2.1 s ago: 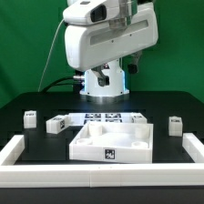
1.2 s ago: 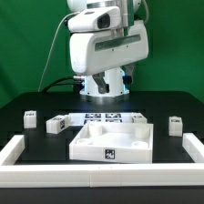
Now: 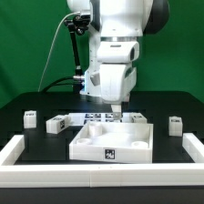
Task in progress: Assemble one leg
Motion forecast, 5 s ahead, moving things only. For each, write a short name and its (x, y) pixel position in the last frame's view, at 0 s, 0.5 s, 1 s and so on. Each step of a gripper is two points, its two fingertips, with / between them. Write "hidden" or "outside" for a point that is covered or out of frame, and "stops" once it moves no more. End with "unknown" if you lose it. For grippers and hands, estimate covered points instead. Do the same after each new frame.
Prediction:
white square tabletop: (113, 142) (113, 142) (113, 142) (112, 142) (111, 144) (112, 146) (123, 149) (132, 150) (147, 152) (154, 153) (154, 153)
gripper: (118, 117)/(124, 109) (118, 123)/(124, 114) (117, 137)/(122, 126) (116, 138)/(120, 129) (118, 133)/(119, 132) (118, 133)/(119, 132) (120, 137)/(120, 136) (128, 139)/(128, 138) (144, 141)/(144, 140) (147, 144)/(145, 139) (148, 147)/(143, 136)

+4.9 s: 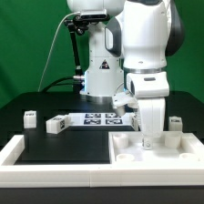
gripper: (148, 147)/(143, 136) (148, 147)/(143, 135) (151, 122)/(149, 113) (146, 122)/(154, 114) (149, 121)/(173, 115) (162, 118)/(190, 116) (156, 118)/(184, 116) (157, 113)/(185, 113) (160, 117)/(188, 116) (160, 124)/(186, 124) (166, 124)/(181, 124)

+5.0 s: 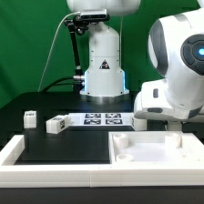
white table leg with tags: (174, 126) (174, 126) (175, 110) (178, 105) (173, 102) (170, 100) (175, 106) (179, 111) (188, 118) (189, 126) (190, 128)
gripper: (166, 124)/(181, 124) (168, 124)/(179, 124) (167, 108)/(179, 108) (172, 104)/(185, 103) (160, 104)/(173, 103) (163, 101)/(176, 99) (166, 106)/(180, 104) (172, 111)/(186, 109) (182, 118)/(197, 116) (180, 125)/(195, 123) (180, 128)/(195, 126)

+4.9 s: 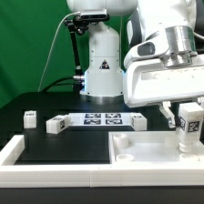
white table leg with tags: (189, 127) (191, 132) (193, 133) (191, 129) (191, 131) (190, 138) (187, 139) stops
gripper: (180, 126)/(195, 124) (181, 132)/(196, 130) (183, 133)/(198, 131) (180, 128)/(196, 126) (181, 131)/(196, 129) (180, 138)/(195, 136) (177, 140)/(192, 138) (167, 142)/(200, 138) (167, 139)/(201, 135) (167, 132)/(202, 127) (167, 136)/(201, 129)

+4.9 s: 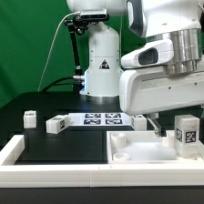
gripper: (166, 136)/(200, 130) (172, 135)/(201, 129) (179, 134)/(194, 130) (181, 132)/(199, 132) (183, 132)/(199, 135) (183, 132)/(199, 136) (175, 132)/outside (176, 135)/outside (179, 137)/outside (185, 136)/(201, 133) (180, 135)/(197, 135)

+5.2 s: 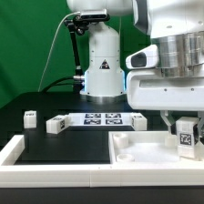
gripper: (179, 135)/(196, 136) (179, 134)/(191, 137) (175, 132)/(196, 140) (170, 132)/outside (171, 135)/outside (177, 136)/(202, 134) (181, 135)/(199, 135) (179, 135)/(195, 137) (181, 134)/(192, 138) (191, 133)/(193, 138) (187, 131)/(197, 140)

